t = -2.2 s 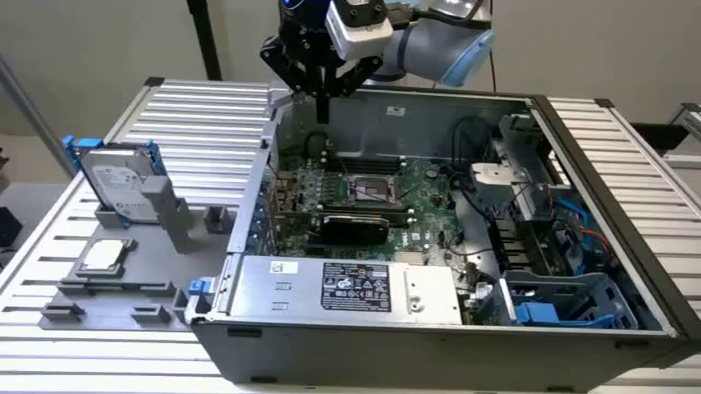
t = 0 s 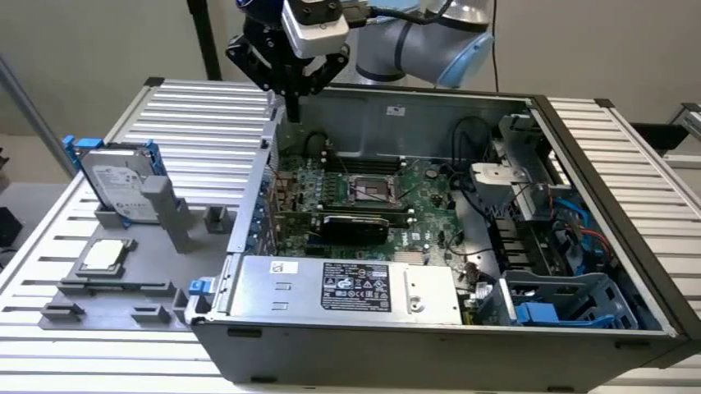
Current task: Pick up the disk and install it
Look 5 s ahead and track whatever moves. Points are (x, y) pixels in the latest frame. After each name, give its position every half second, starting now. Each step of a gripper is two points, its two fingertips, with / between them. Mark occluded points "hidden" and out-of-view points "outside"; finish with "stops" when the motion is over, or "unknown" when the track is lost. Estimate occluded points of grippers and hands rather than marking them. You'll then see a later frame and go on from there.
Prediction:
gripper: (300, 119)/(300, 119) (281, 118)/(281, 118) (262, 117)/(262, 117) (244, 115)/(244, 115) (225, 113)/(225, 113) (207, 111)/(207, 111) (188, 109)/(188, 109) (169, 108)/(169, 108) (151, 108)/(151, 108) (132, 109)/(132, 109) (114, 110)/(114, 110)

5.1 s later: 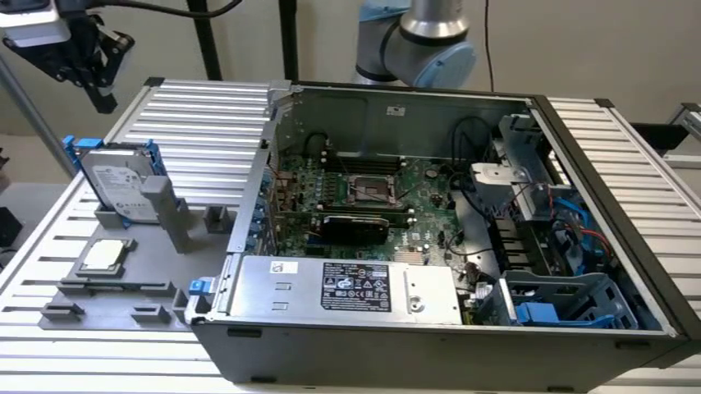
gripper: (110, 110)/(110, 110) (92, 112)/(92, 112) (73, 114)/(73, 114) (66, 116)/(66, 116) (65, 116)/(65, 116) (65, 116)/(65, 116) (65, 116)/(65, 116) (70, 116)/(70, 116) stops

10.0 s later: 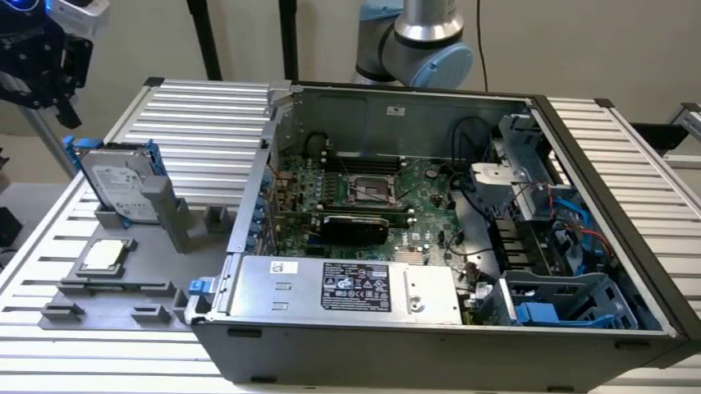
gripper: (72, 125)/(72, 125) (72, 126)/(72, 126) (73, 127)/(73, 127) (73, 127)/(73, 127) (74, 128)/(74, 128) (76, 129)/(76, 129) (79, 130)/(79, 130) (84, 131)/(84, 131) (95, 104)/(64, 145) (97, 105)/(66, 146) (98, 109)/(67, 149)

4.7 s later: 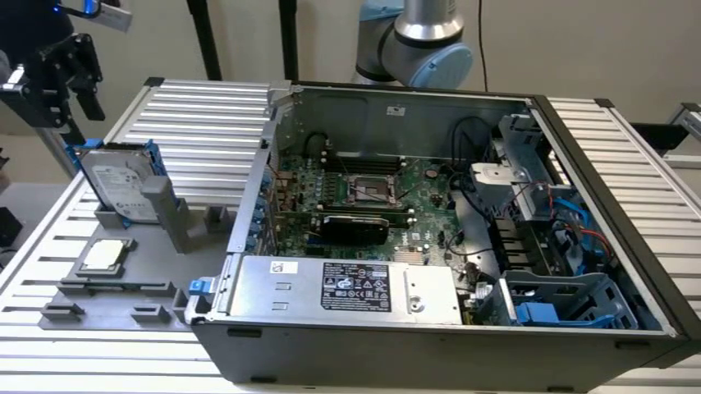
gripper: (98, 106)/(68, 146) (98, 111)/(67, 151) (100, 118)/(70, 157) (102, 123)/(73, 163) (105, 129)/(76, 169) (107, 134)/(79, 174) (109, 139)/(81, 179) (110, 143)/(83, 183) (110, 143)/(83, 183) (106, 153)/(90, 177) (101, 168)/(101, 168)

